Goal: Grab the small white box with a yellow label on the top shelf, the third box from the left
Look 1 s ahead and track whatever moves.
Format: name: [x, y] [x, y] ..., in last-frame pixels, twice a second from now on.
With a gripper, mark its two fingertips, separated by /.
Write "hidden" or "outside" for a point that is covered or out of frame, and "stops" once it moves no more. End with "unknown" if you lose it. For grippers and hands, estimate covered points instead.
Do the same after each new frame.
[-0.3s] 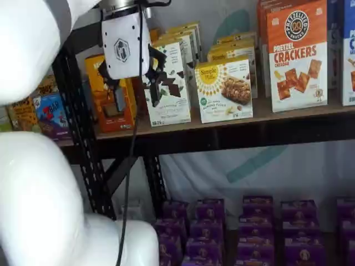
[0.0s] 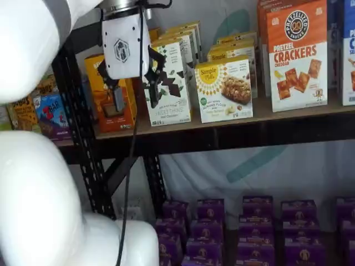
gripper: [121, 108]/[153, 106] [142, 103]/[172, 98] [156, 102]/[186, 97]

